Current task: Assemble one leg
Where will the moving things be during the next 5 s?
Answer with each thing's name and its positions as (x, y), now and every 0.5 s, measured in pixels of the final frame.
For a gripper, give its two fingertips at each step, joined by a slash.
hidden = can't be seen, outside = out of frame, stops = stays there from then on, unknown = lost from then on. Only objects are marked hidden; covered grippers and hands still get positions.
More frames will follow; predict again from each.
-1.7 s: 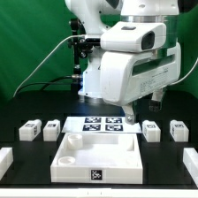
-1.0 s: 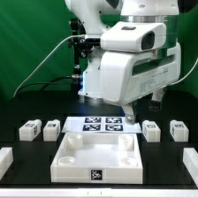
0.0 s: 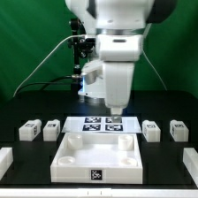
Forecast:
white square tabletop: (97, 158) (97, 158) (98, 159) (101, 160) (105, 161) (119, 164) (139, 168) (153, 171) stops
gripper: (119, 120)/(120, 109) (115, 122)/(109, 110) (98, 148)/(96, 134) (97, 143)/(96, 137) (96, 141)/(96, 140) (96, 141)/(96, 140) (130, 146)/(130, 145) (139, 151)/(139, 150) (139, 156)/(138, 146) (139, 159)/(137, 143) (139, 159)/(137, 143)

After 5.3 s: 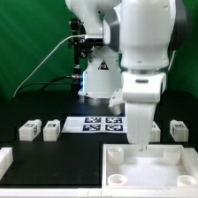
white table leg with tags: (179, 131) (179, 131) (179, 131) (179, 131) (179, 131) (179, 131) (179, 131) (183, 131) (183, 131) (184, 120) (184, 111)
gripper: (142, 150)/(145, 135) (161, 131)/(182, 122) (169, 129)/outside (161, 132)/(189, 127) (169, 121)/(196, 120) (172, 125)/outside (171, 129)/(196, 128) (178, 129)/(190, 129) (178, 129)/(190, 129) (175, 115)/(187, 114) (174, 102)/(188, 100)

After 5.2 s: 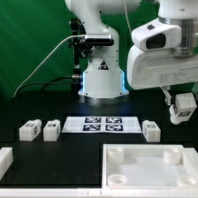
white table leg with tags: (183, 108) (178, 109) (176, 115) (183, 134) (189, 152) (190, 159) (189, 162) stops
gripper: (174, 104)/(189, 102) (168, 100)/(185, 97) (162, 107)/(179, 105) (171, 130)/(189, 128) (178, 142)/(195, 139) (178, 151)/(195, 148) (177, 154)/(194, 151) (167, 155)/outside (166, 156)/outside (166, 151)/outside (167, 150)/outside

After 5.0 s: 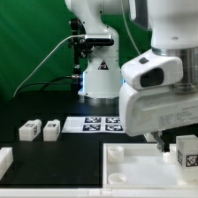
gripper: (167, 150)/outside (175, 156)/outside (178, 154)/outside (176, 153)/(193, 157) (183, 152)/(190, 159) (176, 149)/outside (172, 154)/outside (184, 154)/outside (184, 154)/(196, 160) (183, 155)/(196, 160) (170, 157)/outside

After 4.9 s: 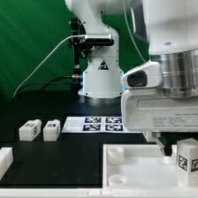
white square tabletop: (153, 171) (153, 171) (153, 171) (153, 171) (153, 171) (153, 171) (153, 171) (153, 171) (153, 171) (152, 168) (151, 168)
gripper: (172, 156)/outside (169, 160)/outside (179, 156)/outside (181, 154)/(191, 161) (182, 152)/(189, 162) (171, 153)/outside (169, 158)/outside (180, 156)/outside (184, 153)/outside (193, 154)/(195, 163) (193, 154)/(192, 164)

